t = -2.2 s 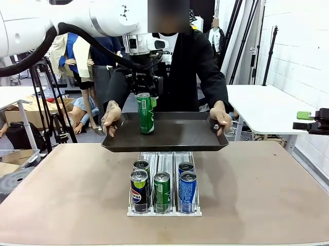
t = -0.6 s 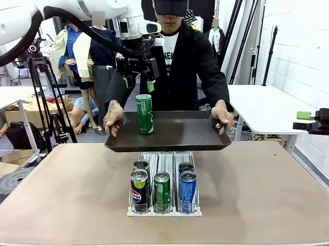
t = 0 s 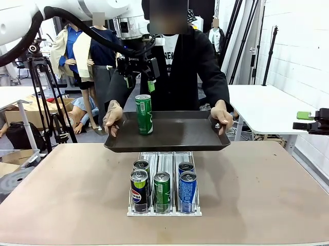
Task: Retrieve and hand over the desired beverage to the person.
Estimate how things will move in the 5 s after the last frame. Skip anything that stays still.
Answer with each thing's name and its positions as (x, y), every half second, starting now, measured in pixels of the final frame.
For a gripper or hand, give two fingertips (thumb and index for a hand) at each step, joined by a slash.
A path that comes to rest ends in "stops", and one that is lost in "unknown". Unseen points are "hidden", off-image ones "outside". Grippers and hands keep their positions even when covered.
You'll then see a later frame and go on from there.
green soda can: (144, 115) (145, 115) (145, 115) (145, 109) (149, 90) (151, 82) (151, 95) (152, 112) stops
dark serving tray: (167, 131) (167, 131) (167, 131) (168, 126) (170, 105) (167, 94) (163, 105) (166, 122) stops
blue Pocari Sweat can: hidden hidden hidden (182, 137) (182, 137) (182, 137) (182, 137) (182, 137) (182, 137) (183, 134) (184, 113)
hand on the left: (107, 126)/(107, 133) (108, 126)/(107, 133) (108, 125)/(107, 133) (110, 120)/(109, 128) (119, 100)/(116, 107) (128, 91)/(125, 96) (131, 104)/(129, 108) (134, 119)/(131, 123) stops
hand on the right: (227, 123)/(227, 131) (227, 123)/(227, 131) (227, 123)/(227, 131) (225, 117)/(226, 126) (219, 97)/(222, 106) (207, 88)/(210, 96) (199, 99)/(202, 107) (197, 113)/(202, 127) (177, 129)/(191, 136) (176, 132)/(188, 134) (177, 111)/(189, 110)
robot's left gripper: (151, 91)/(132, 88) (151, 91)/(132, 88) (151, 91)/(132, 87) (132, 73)/(112, 76) (93, 66)/(80, 83) (72, 85)/(71, 108) (59, 104)/(63, 126) (59, 109)/(63, 132) stops

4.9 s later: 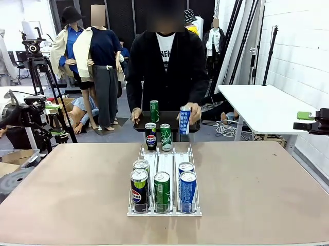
blue Pocari Sweat can: (185, 120) (182, 85) (182, 82) (182, 84) (182, 85) (182, 89) (183, 111) (182, 134) (181, 137) stops
hand on the right: (178, 118)/(190, 118) (175, 82)/(188, 77) (174, 79)/(188, 74) (175, 80)/(188, 76) (175, 81)/(189, 77) (175, 86)/(189, 83) (175, 108)/(189, 108) (175, 130)/(187, 132) (174, 133)/(188, 136) (187, 120)/(196, 131) (195, 110)/(198, 124)

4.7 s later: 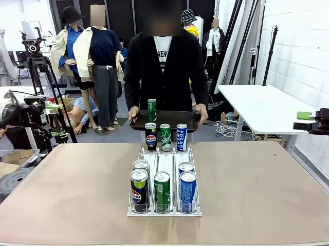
hand on the right: (196, 111)/(199, 126) (194, 110)/(198, 123) (194, 109)/(197, 120) (196, 108)/(199, 119) (198, 108)/(201, 119) (198, 108)/(202, 119) (198, 108)/(202, 119) outside outside outside outside
robot's right gripper: (293, 126)/(298, 115) (289, 118)/(294, 107) (276, 115)/(280, 101) (262, 107)/(264, 94) (242, 109)/(239, 99) (223, 114)/(214, 108) (213, 124)/(199, 122) (203, 138)/(185, 141) (199, 148)/(179, 153) (198, 152)/(177, 160) (199, 159)/(177, 168)

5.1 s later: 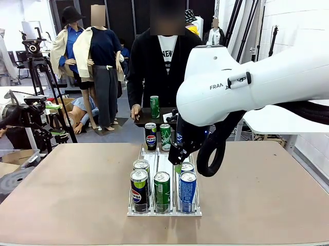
blue Pocari Sweat can: (188, 192) (188, 192) (188, 192) (188, 192) (187, 192) (187, 192) (187, 192) (195, 182) (218, 166) (249, 149) (279, 132)
blue Pocari Sweat can: (186, 181) (186, 181) (186, 181) (186, 181) (186, 181) (186, 181) (186, 181) (186, 186) (186, 190) stops
robot's right gripper: (200, 162)/(178, 171) (199, 169)/(177, 179) (197, 177)/(175, 185) (197, 180)/(175, 188) (195, 182)/(179, 188) (194, 182)/(180, 187) (194, 182)/(180, 187) (199, 175)/(185, 179) (230, 149)/(216, 154) (263, 130)/(249, 136) (291, 119)/(276, 123)

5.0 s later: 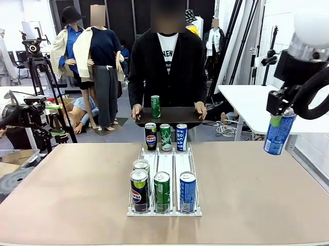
green soda can: (156, 107) (155, 106) (155, 105) (154, 102) (152, 95) (150, 100) (146, 109) (143, 117) (142, 121) stops
dark serving tray: (169, 117) (168, 116) (168, 116) (167, 112) (168, 106) (168, 114) (166, 125) (165, 134) (165, 139) (166, 141) (167, 141)
blue Pocari Sweat can: (279, 132) (281, 129) (284, 127) (285, 125) (285, 125) (285, 125) (285, 125) (285, 125) (275, 108) (250, 91) (226, 91)
hand on the left: (137, 114)/(134, 119) (136, 113)/(134, 118) (136, 112)/(133, 117) (135, 109)/(132, 114) (133, 102)/(127, 108) (129, 106)/(121, 114) (123, 115)/(113, 125) (117, 124)/(107, 134) (114, 128)/(105, 138) stops
hand on the right: (200, 112)/(203, 119) (200, 111)/(203, 118) (199, 110)/(202, 117) (199, 107)/(202, 114) (205, 99)/(208, 108) (212, 104)/(214, 115) (217, 111)/(219, 124) (222, 122)/(224, 132) (223, 129)/(225, 136) (223, 131)/(225, 137) (224, 132)/(226, 138)
robot's right gripper: (291, 119)/(276, 123) (297, 113)/(281, 118) (296, 112)/(281, 117) (296, 112)/(281, 117) (296, 112)/(281, 117) (296, 112)/(281, 117) (296, 112)/(281, 117) (296, 112)/(281, 117) (290, 98)/(275, 103) (259, 76)/(247, 82) (224, 73)/(213, 79)

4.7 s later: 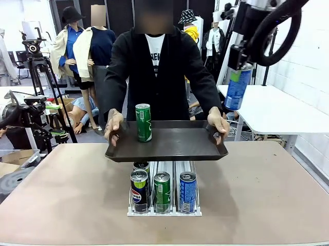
blue Pocari Sweat can: (239, 87) (217, 94) (196, 101) (187, 108) (185, 115) (184, 119) (184, 122) stops
robot's right gripper: (245, 74)/(234, 80) (212, 75)/(201, 80) (193, 89)/(184, 94) (191, 98)/(183, 102) (189, 105)/(182, 108) (189, 109)/(182, 112) (189, 111)/(182, 115) (189, 112)/(182, 116) (191, 106)/(181, 112) (198, 94)/(187, 101) (198, 94)/(188, 101)

